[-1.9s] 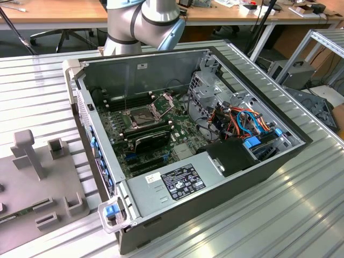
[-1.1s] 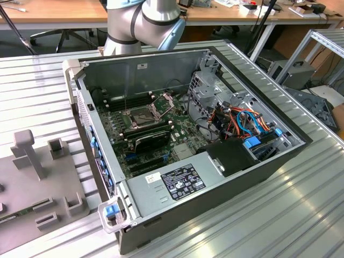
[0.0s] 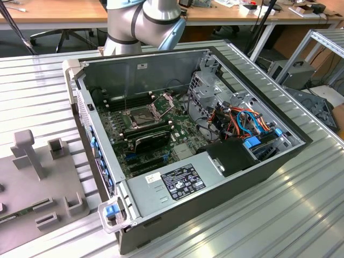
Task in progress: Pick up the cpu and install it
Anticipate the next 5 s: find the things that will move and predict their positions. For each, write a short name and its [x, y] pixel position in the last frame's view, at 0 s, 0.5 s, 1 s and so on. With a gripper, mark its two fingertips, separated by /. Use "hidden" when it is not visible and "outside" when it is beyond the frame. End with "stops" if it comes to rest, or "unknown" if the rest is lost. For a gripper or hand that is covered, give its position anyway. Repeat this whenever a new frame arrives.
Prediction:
silver CPU chip: hidden hidden hidden hidden hidden hidden hidden hidden [9, 85] [17, 84] [26, 83]
gripper: outside outside outside outside [6, 91]/outside [15, 89]/outside [22, 89]/outside [28, 88]/outside [33, 87]/outside [41, 86]/[2, 93] [49, 85]/[10, 92]

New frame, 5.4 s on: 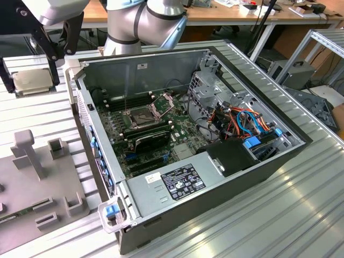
silver CPU chip: [33, 82] [40, 81] [48, 80] [55, 79] [62, 78] [68, 78] [72, 77] [77, 77] [81, 76] [87, 76] [92, 75]
gripper: [54, 84]/[17, 91] [61, 83]/[25, 90] [67, 82]/[31, 89] [74, 81]/[40, 87] [80, 81]/[46, 86] [85, 80]/[52, 86] [90, 79]/[57, 85] [94, 79]/[61, 84] [97, 78]/[66, 84] [101, 78]/[70, 83] [107, 77]/[77, 82]

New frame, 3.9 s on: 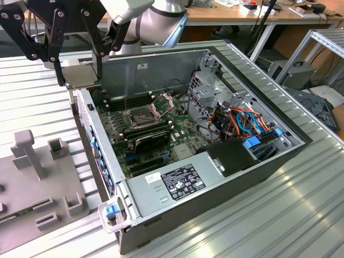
silver CPU chip: [80, 76] [85, 76] [91, 75] [96, 75] [102, 74] [107, 74] [112, 73] [117, 72] [121, 72] [125, 72] [130, 71]
gripper: [97, 78]/[65, 84] [100, 78]/[69, 83] [106, 77]/[76, 82] [110, 76]/[80, 81] [115, 76]/[86, 81] [119, 75]/[91, 80] [124, 74]/[96, 79] [129, 74]/[101, 78] [133, 73]/[106, 78] [136, 73]/[109, 77] [139, 72]/[113, 77]

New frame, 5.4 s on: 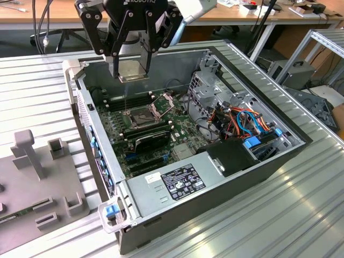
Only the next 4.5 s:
silver CPU chip: [132, 71] [136, 71] [141, 70] [145, 70] [152, 69] [156, 69] [160, 68] [164, 68] [169, 68] [173, 67]
gripper: [142, 72]/[116, 76] [145, 71]/[120, 76] [150, 71]/[125, 75] [154, 70]/[130, 75] [160, 70]/[136, 74] [164, 69]/[141, 73] [168, 69]/[145, 73] [172, 68]/[150, 72] [177, 68]/[155, 72] [181, 68]/[160, 71]

